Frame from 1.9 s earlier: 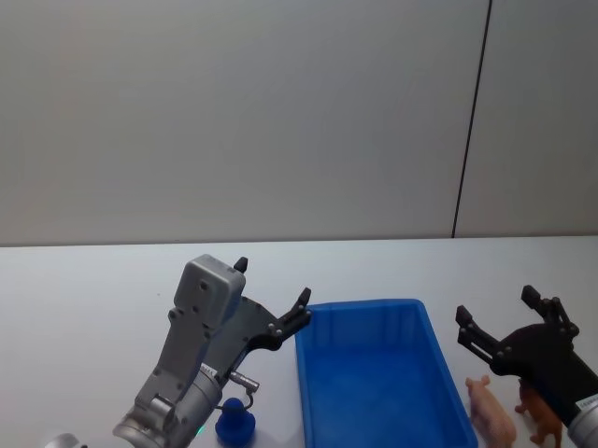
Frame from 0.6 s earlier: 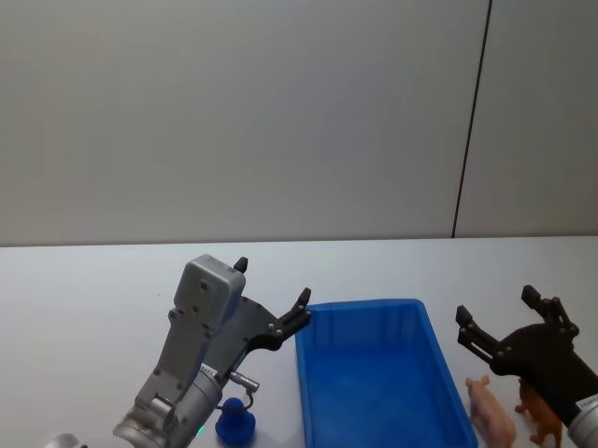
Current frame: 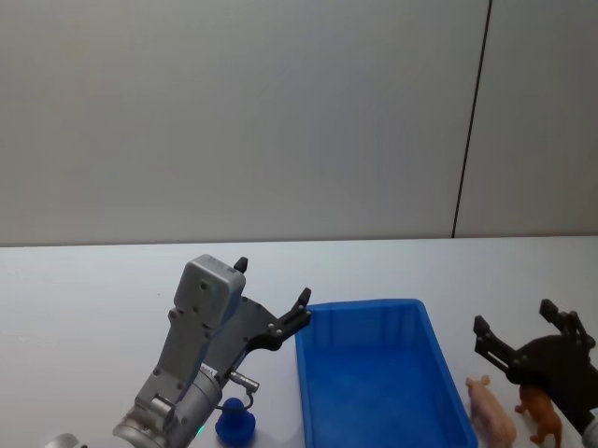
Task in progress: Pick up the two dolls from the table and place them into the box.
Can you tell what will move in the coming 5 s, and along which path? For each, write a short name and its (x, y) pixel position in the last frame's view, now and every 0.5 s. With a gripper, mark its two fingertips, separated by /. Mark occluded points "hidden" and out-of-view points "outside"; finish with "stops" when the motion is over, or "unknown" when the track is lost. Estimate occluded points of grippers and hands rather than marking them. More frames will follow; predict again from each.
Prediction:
brown toy lion: (539, 404) (539, 404) (539, 404) (539, 404) (539, 404) (541, 402) (519, 381) (479, 347) (443, 326) (425, 358) (406, 391)
robot's right gripper: (479, 325)/(542, 308) (512, 352)/(575, 339) (536, 376)/outside (536, 399)/outside (530, 416)/(587, 403) (538, 425)/(567, 418) (536, 406)/(553, 401) (503, 357)/(520, 351) (431, 346)/(447, 338) (385, 352)/(422, 332) (400, 345)/(454, 320)

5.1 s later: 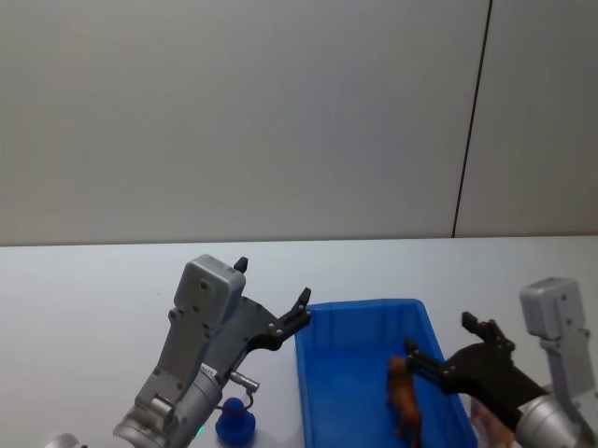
pink toy pig: (491, 413) (491, 413) (491, 413) (491, 413) (491, 413) (493, 404) (470, 368) (434, 337) (379, 363) (353, 418) (353, 418)
robot's right gripper: (410, 344)/(465, 320) (466, 360)/(525, 340) (486, 390)/(546, 372) (477, 416)/(534, 397) (470, 425)/(512, 411) (482, 419)/(503, 411) (478, 378)/(500, 369) (422, 347)/(443, 337) (369, 356)/(398, 338) (368, 355)/(420, 326) (425, 339)/(482, 317)

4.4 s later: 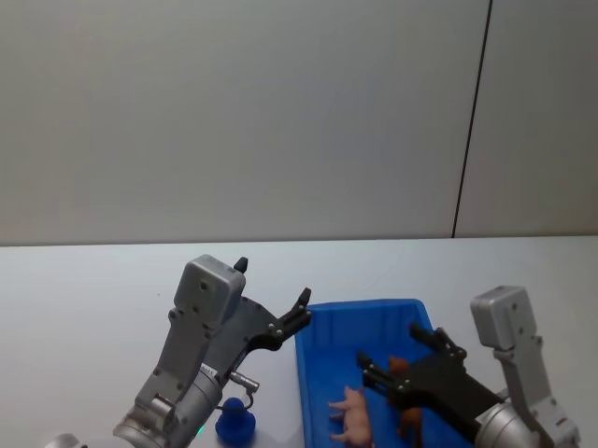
round blue toy: (235, 423) (235, 423) (235, 423) (235, 423) (235, 423) (235, 423) (235, 423) (238, 412) (245, 385) (251, 358) (281, 333)
robot's left gripper: (242, 260)/(303, 290) (242, 260)/(303, 290) (242, 260)/(303, 290) (230, 278)/(290, 305) (212, 317)/(271, 338) (201, 355)/(259, 373) (202, 377)/(258, 394) (217, 393)/(253, 403) (226, 398)/(242, 402) (238, 352)/(249, 356) (281, 299)/(290, 303)
robot's right gripper: (362, 358)/(410, 330) (414, 340)/(471, 317) (455, 339)/(514, 320) (468, 339)/(528, 322) (472, 338)/(532, 322) stops

